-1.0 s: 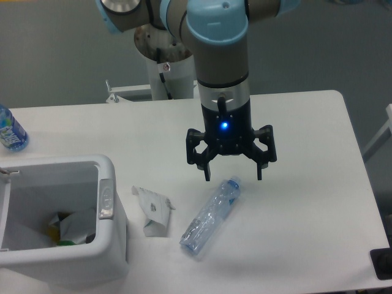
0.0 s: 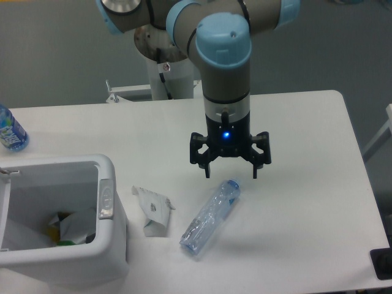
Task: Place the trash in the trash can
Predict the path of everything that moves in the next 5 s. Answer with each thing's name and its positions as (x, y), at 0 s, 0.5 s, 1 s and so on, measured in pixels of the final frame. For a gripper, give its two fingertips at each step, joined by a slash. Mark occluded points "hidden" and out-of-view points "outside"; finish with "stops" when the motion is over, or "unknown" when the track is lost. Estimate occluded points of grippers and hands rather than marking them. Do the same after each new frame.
crumpled white wrapper: (154, 211) (154, 211) (154, 211) (154, 211) (155, 212) (175, 216) (179, 215) (177, 204) (143, 206) (100, 212) (77, 222)
gripper: (253, 174)/(210, 174) (222, 175)/(185, 171) (177, 186)/(144, 177) (162, 197)/(129, 192) (167, 206)/(134, 201) (174, 203)/(166, 203) (187, 200)/(187, 200) (190, 190)/(190, 190) (195, 172)/(195, 172) (110, 166)/(110, 166) (88, 174)/(34, 157)

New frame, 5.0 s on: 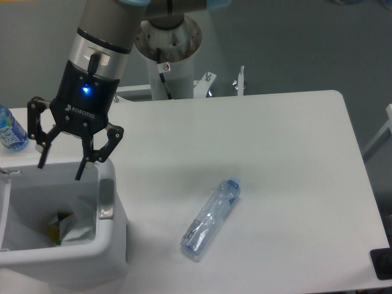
clear empty plastic bottle: (211, 217) (211, 217) (211, 217) (211, 217) (211, 217) (211, 217) (212, 221) (216, 225) (227, 235) (123, 227) (79, 217)
gripper: (88, 174)/(34, 157) (158, 176)/(107, 168) (249, 184)/(206, 187) (249, 207)/(213, 196) (236, 220)/(205, 205) (228, 218)/(199, 203) (222, 217)/(206, 209) (226, 219)/(210, 211) (248, 233)/(221, 229) (152, 222)/(120, 216) (49, 215)/(9, 201)

